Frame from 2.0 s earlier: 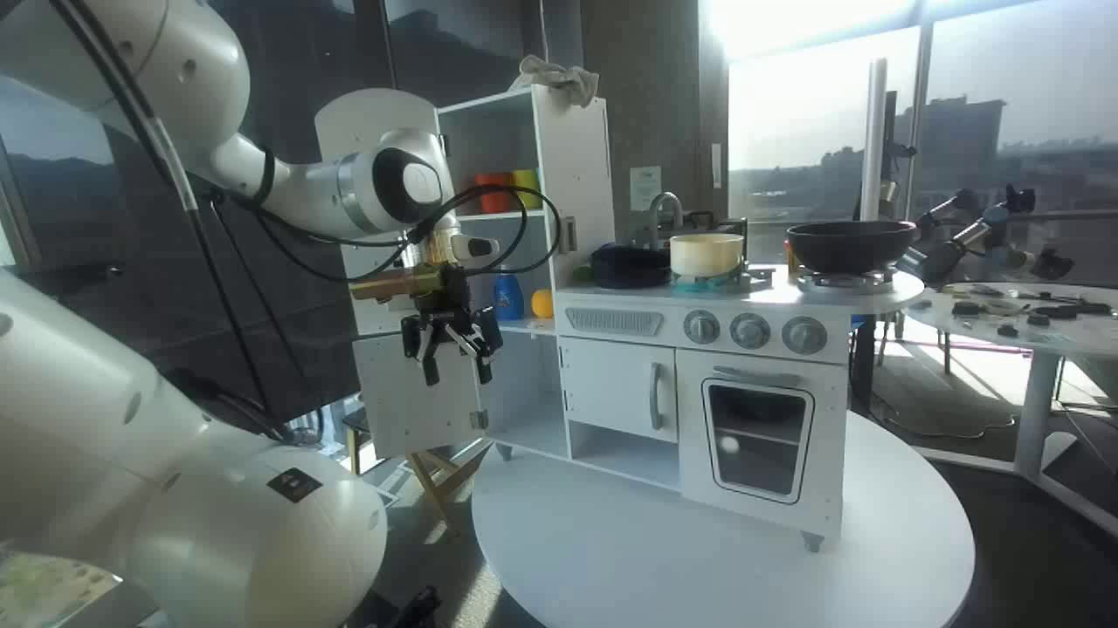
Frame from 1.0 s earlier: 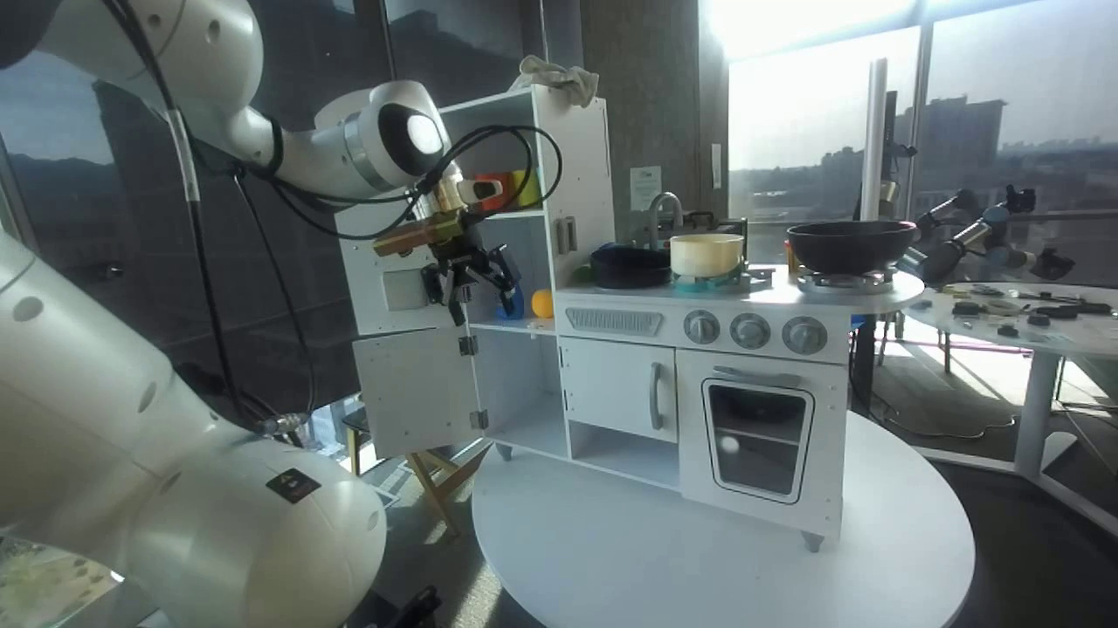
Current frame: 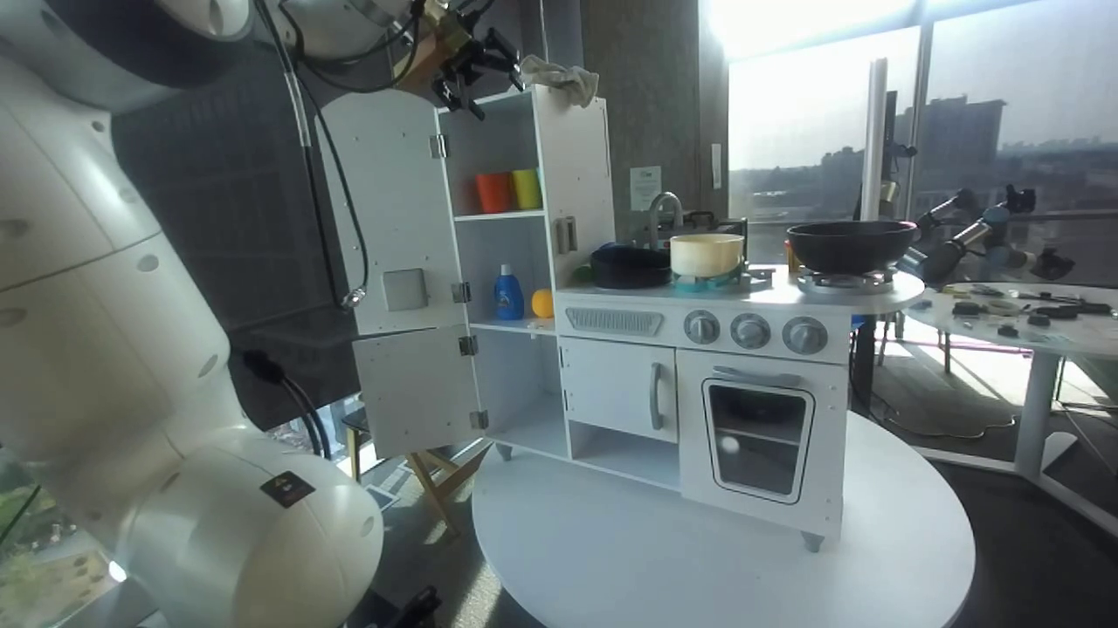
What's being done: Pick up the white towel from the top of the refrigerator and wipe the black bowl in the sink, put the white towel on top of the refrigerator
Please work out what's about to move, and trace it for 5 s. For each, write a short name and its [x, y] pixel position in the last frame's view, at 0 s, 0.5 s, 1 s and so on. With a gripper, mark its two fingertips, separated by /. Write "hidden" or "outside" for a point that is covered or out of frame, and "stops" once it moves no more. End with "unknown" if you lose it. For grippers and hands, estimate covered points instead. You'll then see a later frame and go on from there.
gripper: [522, 87]/[486, 114] [521, 53]/[486, 80] [555, 46]/[519, 68] [573, 72]/[546, 86] [553, 59]/[546, 62] [536, 7]/[532, 8] outside [562, 38]/[544, 45] [566, 72]/[532, 84] [557, 87]/[531, 96] [551, 86]/[544, 89]

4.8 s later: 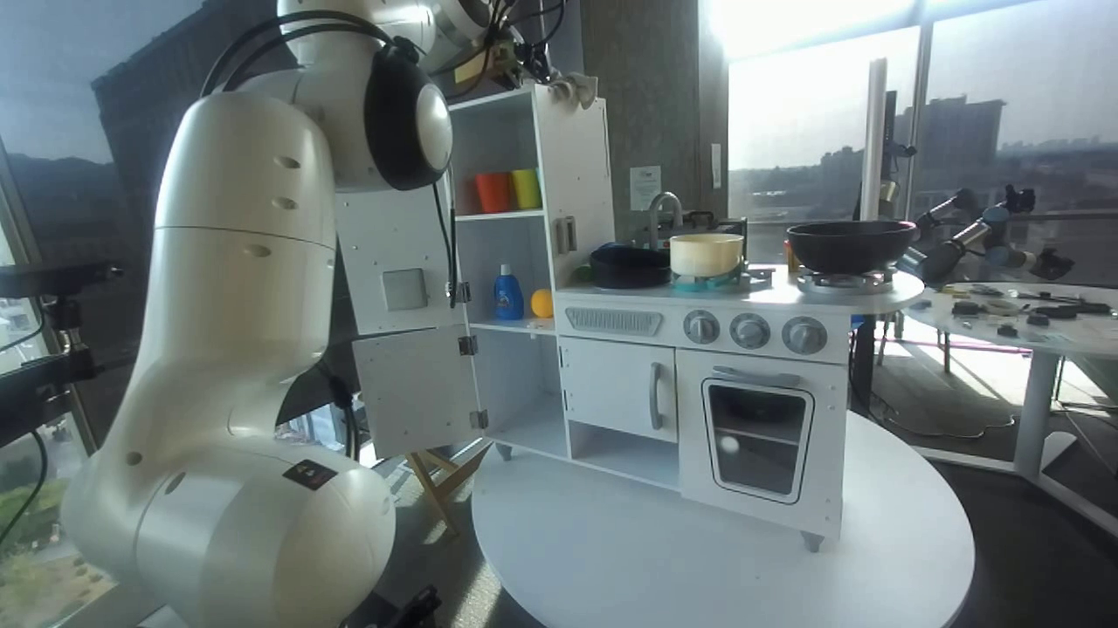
white towel: [562, 87] [577, 77] [592, 66] [609, 68] [631, 119] [652, 169] [644, 203] [629, 233] [625, 249] [625, 263] [628, 265]
gripper: [551, 88]/[537, 94] [560, 61]/[555, 63] outside outside [664, 60]/[660, 63] [671, 124]/[665, 125] [642, 176]/[636, 176] [640, 212]/[634, 211] [630, 253]/[624, 251] [623, 284]/[617, 283] [622, 284]/[616, 283]

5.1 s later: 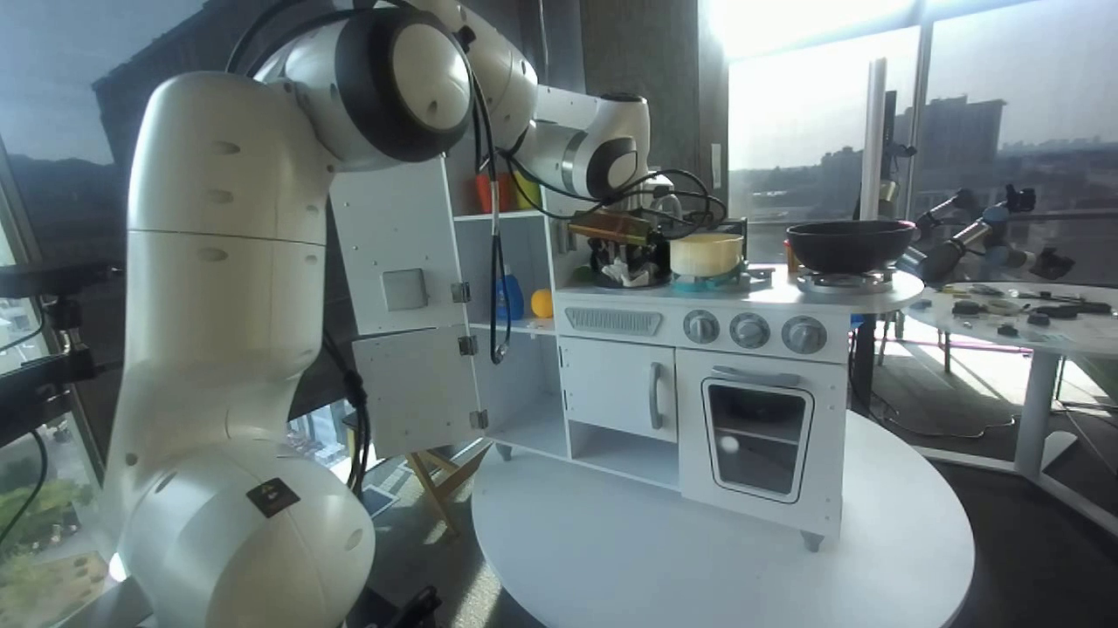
white towel: [629, 265] [631, 265] [635, 264] [640, 262] [624, 266] [629, 261] [633, 252] [632, 235] [625, 199] [608, 161] [587, 128]
gripper: [625, 283]/[619, 282] [635, 289]/[629, 288] [615, 282]/[609, 281] [652, 275]/[645, 275] [628, 284]/[622, 283] [635, 265]/[629, 264] [652, 258]/[646, 258] [636, 221]/[630, 222] [634, 149]/[628, 151] [601, 111]/[595, 114] [578, 76]/[572, 79]

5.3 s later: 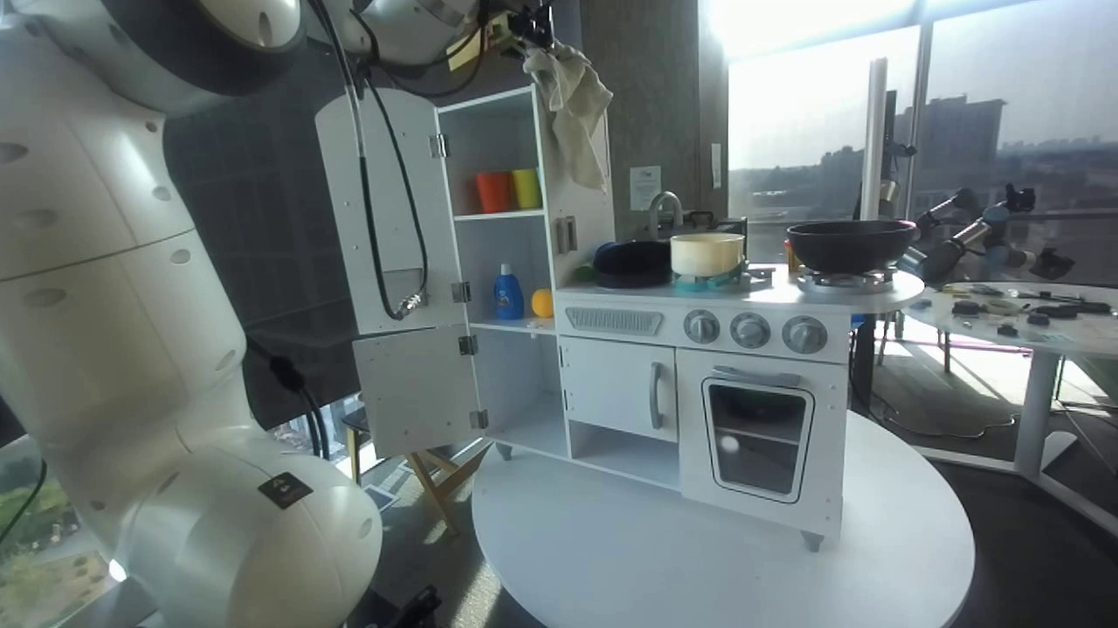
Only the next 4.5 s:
white towel: [573, 106] [566, 99] [558, 91] [549, 84] [535, 79] stops
gripper: [557, 56]/[551, 59] [525, 35]/[520, 39] [528, 65]/[523, 68] [516, 78]/[505, 84] [524, 58]/[496, 73] [530, 28]/[503, 54] [519, 34]/[495, 61] [532, 56]/[510, 85] [527, 39]/[508, 73] [521, 78]/[500, 109]

